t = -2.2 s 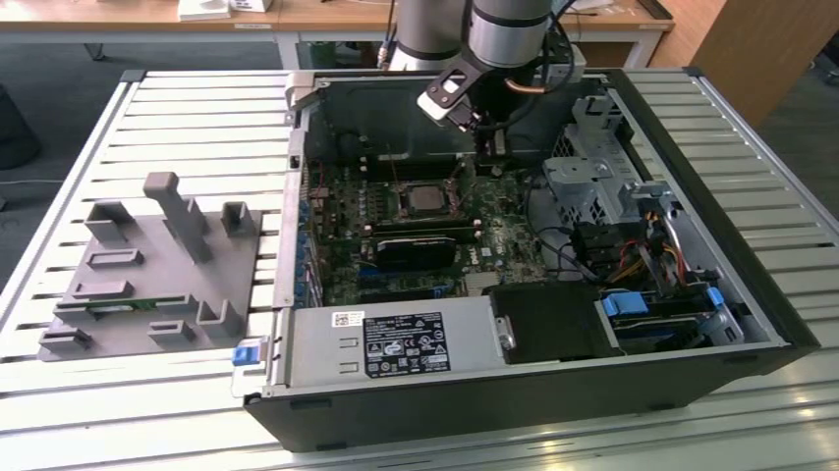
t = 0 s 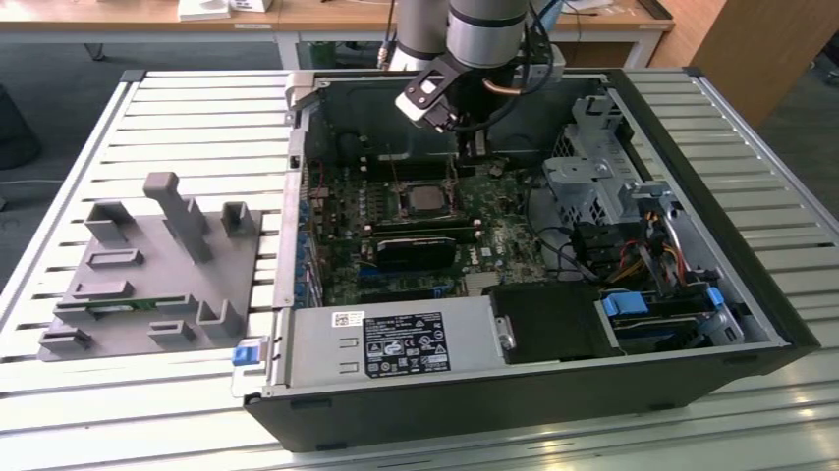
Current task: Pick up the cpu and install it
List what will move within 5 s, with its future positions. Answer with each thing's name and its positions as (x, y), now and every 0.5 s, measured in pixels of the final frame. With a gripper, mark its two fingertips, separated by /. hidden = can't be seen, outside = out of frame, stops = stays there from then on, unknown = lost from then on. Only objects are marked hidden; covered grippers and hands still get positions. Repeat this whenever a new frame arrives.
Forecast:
metal CPU socket locking lever: (463, 187) (461, 187) (459, 186) (457, 186) (456, 186) (455, 187) (452, 188) (450, 189) stops
gripper: (464, 182)/(464, 182) (462, 183)/(461, 183) (459, 183)/(458, 183) (455, 183)/(455, 183) (453, 184)/(453, 184) (451, 186)/(451, 186) (447, 187)/(447, 187) (438, 189)/(438, 189) stops

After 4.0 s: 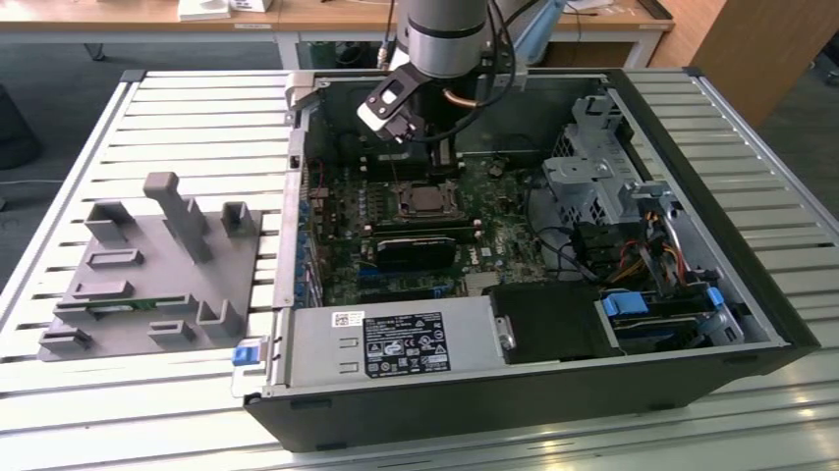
metal CPU socket locking lever: (447, 190) (446, 190) (446, 191) (444, 192) (441, 195) (438, 198) (435, 201) (434, 205) stops
gripper: (436, 190)/(436, 190) (435, 191)/(435, 190) (434, 191)/(434, 191) (432, 193)/(432, 193) (428, 195)/(428, 195) (421, 197)/(421, 197) (414, 203)/(414, 203) stops

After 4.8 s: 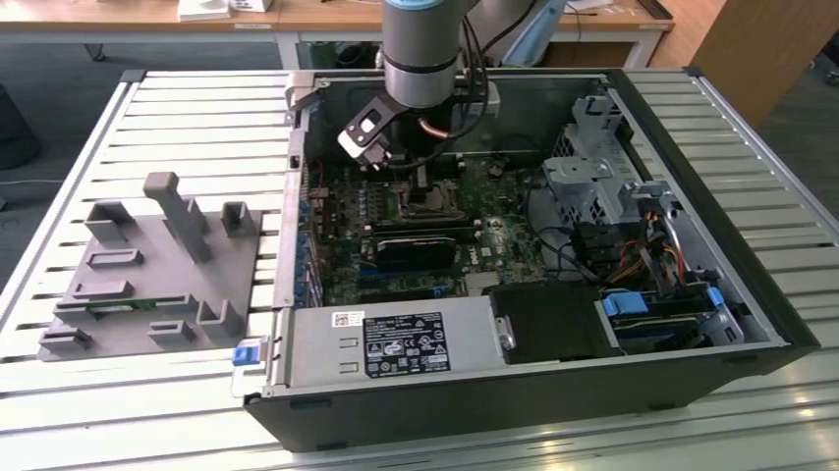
gripper: (418, 208)/(418, 207) (419, 204)/(419, 203) (424, 203)/(424, 203) (428, 203)/(428, 203) (430, 203)/(430, 203) (430, 203)/(430, 203) (430, 202)/(430, 202) stops

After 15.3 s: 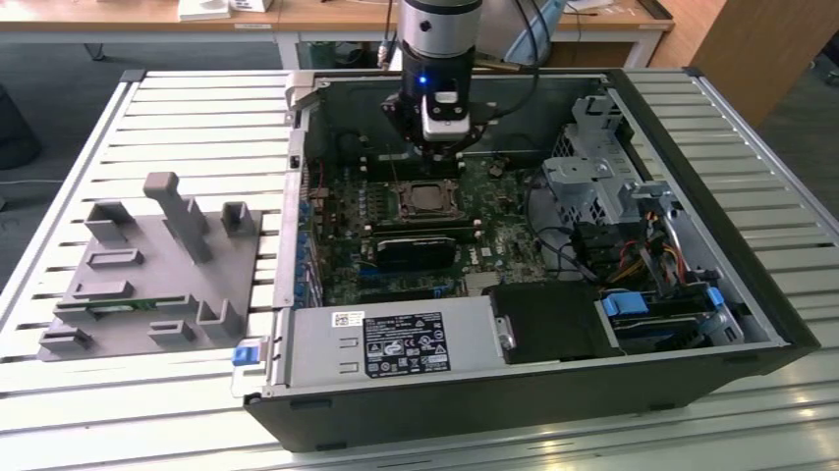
gripper: (429, 178)/(429, 178) (429, 178)/(428, 178) (429, 178)/(428, 178) (428, 178)/(428, 178) (428, 178)/(427, 178) (428, 178)/(427, 178) (427, 178)/(427, 178) (427, 178)/(426, 178) (417, 179)/(417, 179) (406, 180)/(405, 180) (397, 180)/(397, 180)

